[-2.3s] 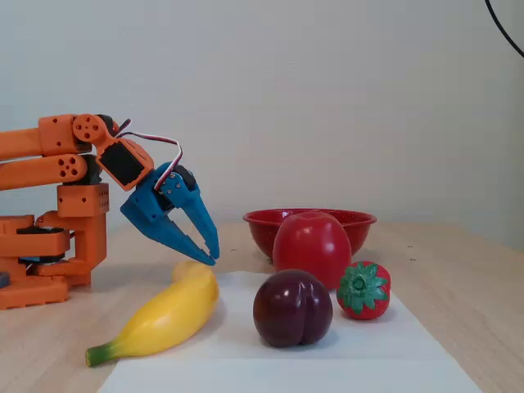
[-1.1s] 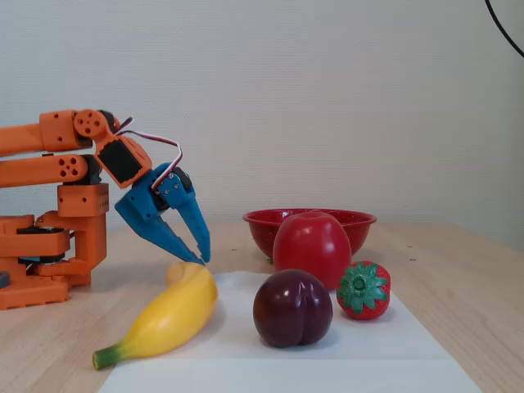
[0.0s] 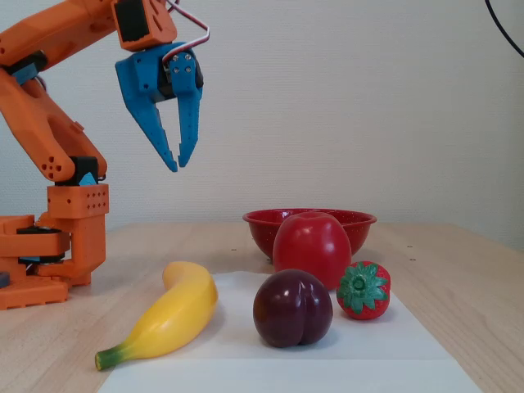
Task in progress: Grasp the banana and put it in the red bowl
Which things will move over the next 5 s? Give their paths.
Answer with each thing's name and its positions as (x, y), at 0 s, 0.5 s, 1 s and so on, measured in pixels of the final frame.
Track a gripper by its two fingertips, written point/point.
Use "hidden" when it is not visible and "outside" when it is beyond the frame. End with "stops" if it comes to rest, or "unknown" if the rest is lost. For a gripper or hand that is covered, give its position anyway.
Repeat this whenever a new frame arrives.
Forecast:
yellow banana: (172, 315) (172, 315) (172, 315) (172, 315) (172, 315) (172, 315) (174, 295) (179, 243) (184, 191) (219, 151) (257, 123)
blue robot gripper: (175, 171)/(182, 167) (165, 205)/(215, 186) (155, 240)/(247, 205) (148, 275)/(275, 225) (151, 307)/(281, 249) (153, 318)/(262, 282) (159, 299)/(233, 294) (173, 252)/(240, 250) (186, 204)/(246, 207) (217, 164)/(266, 163) (251, 136)/(289, 128)

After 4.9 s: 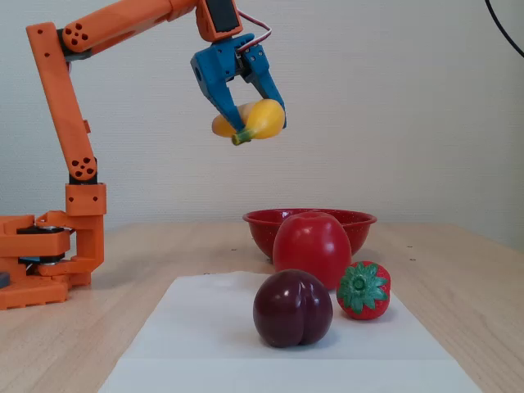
yellow banana: (252, 120) (278, 133) (292, 188) (303, 211) (306, 215) stops
blue robot gripper: (244, 133)/(285, 128) (277, 150)/(305, 127) (292, 203)/(318, 179) (292, 204)/(328, 167) (274, 187)/(303, 156) (251, 168)/(268, 150) (228, 150)/(232, 143) (226, 188)/(230, 182) (223, 226)/(227, 220) (220, 258)/(224, 251) (217, 261)/(221, 255)

